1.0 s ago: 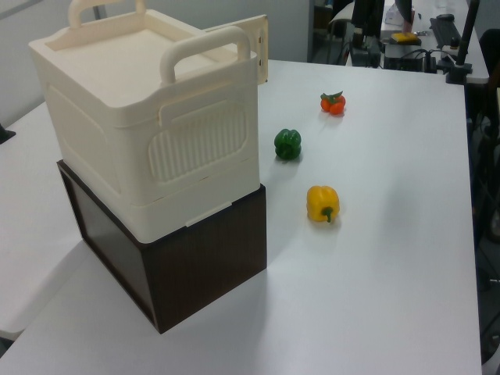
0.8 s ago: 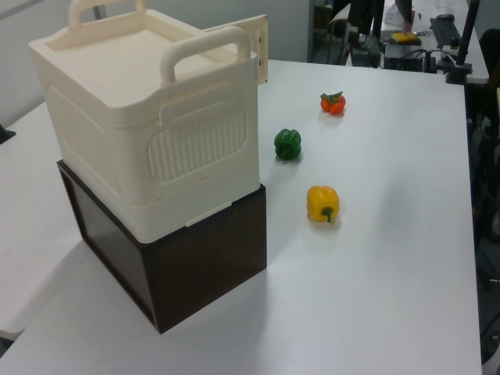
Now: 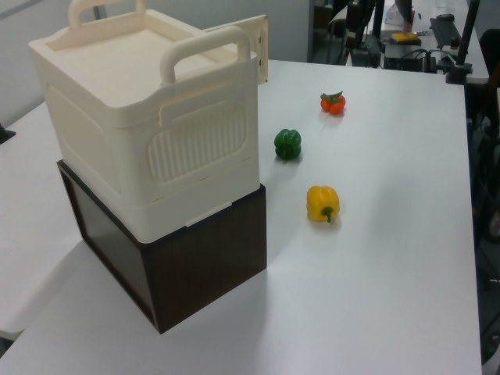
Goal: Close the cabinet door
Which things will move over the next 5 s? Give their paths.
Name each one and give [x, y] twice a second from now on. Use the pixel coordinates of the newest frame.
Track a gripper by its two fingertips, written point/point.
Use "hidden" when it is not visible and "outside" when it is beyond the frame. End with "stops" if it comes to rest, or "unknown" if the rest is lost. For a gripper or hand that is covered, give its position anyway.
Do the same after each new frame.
cream cabinet door: [224, 61] [224, 61] [224, 61] [224, 61] [224, 61] [227, 63] [233, 66] [237, 72] [236, 80] [227, 89] [220, 94]
gripper: [357, 44]/[351, 48] [340, 45]/[340, 45] [303, 24]/[303, 24] [271, 19]/[271, 19] [250, 38]/[250, 38] [246, 47]/[246, 47] [257, 59]/[257, 59] [265, 74]/[265, 74] [260, 88]/[260, 88] [251, 99]/[251, 98] [232, 107]/[231, 106]

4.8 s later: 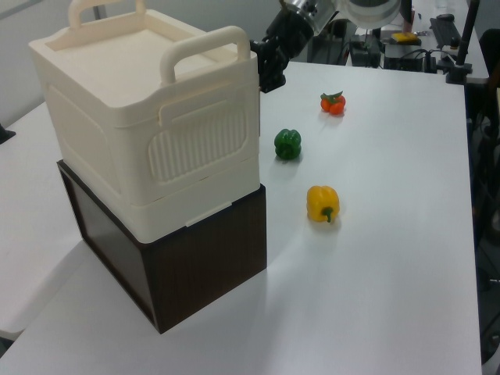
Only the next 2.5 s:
gripper: [239, 104]/[239, 103] [227, 109]/[226, 108] [245, 104]/[244, 104] [313, 81]/[303, 81] [369, 52]/[353, 61] [368, 42]/[357, 53]

